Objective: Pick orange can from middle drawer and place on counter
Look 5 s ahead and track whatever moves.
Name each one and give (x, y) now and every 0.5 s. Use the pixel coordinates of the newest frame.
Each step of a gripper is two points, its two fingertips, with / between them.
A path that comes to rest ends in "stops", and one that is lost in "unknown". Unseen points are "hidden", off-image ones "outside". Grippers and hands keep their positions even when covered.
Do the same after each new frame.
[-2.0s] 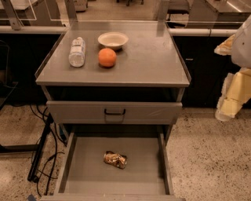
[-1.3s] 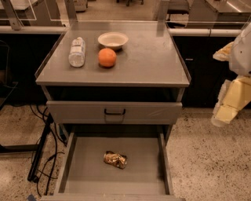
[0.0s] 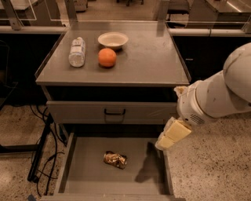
white gripper with yellow fingers: (159, 146)/(175, 90) (151, 155)/(167, 102) (147, 163)/(162, 115) (141, 165)/(155, 120) (137, 165)/(150, 122) (134, 166)/(146, 124) (129, 167)/(140, 128) (127, 172)/(138, 135) (124, 173)/(135, 138) (119, 172)/(130, 139) (115, 171)/(126, 140)

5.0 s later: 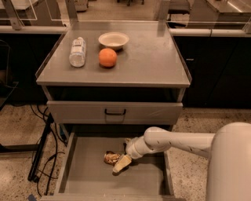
crushed orange can: (115, 160) (115, 160) (115, 160) (115, 160) (115, 160) (114, 161) (113, 161) (113, 160) (115, 159) (122, 151) (129, 144)
white gripper with yellow fingers: (115, 171)/(126, 140) (112, 170)/(124, 140) (111, 172)/(124, 142) (111, 177)/(124, 147) (111, 176)/(122, 150) (112, 171)/(119, 154) (113, 169)/(118, 155) (113, 168)/(119, 154) (115, 166)/(120, 152) (123, 158)/(127, 145) (130, 151)/(134, 137)

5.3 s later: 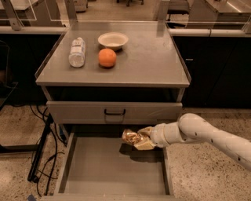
crushed orange can: (133, 139) (134, 134) (137, 121) (140, 108) (141, 104) (141, 77) (145, 50) (147, 47) (150, 43) (151, 44) (155, 44)
white gripper with yellow fingers: (135, 146)/(138, 132) (136, 141)/(139, 127) (139, 130)/(142, 114) (142, 117)/(145, 100) (143, 113)/(146, 95) (144, 86)/(146, 68) (148, 60)/(151, 40) (151, 56)/(154, 37) (154, 53)/(157, 33) (155, 53)/(158, 34) (158, 53)/(162, 35)

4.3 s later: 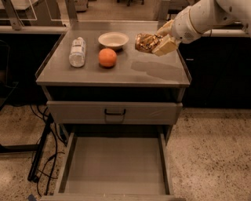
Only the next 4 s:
crushed orange can: (150, 44) (154, 44) (162, 54) (168, 63) (161, 64) (155, 64) stops
white gripper with yellow fingers: (153, 53)/(157, 34) (157, 53)/(160, 35) (165, 63)/(168, 45) (171, 73)/(174, 54) (164, 73)/(168, 55) (158, 73)/(162, 57) stops

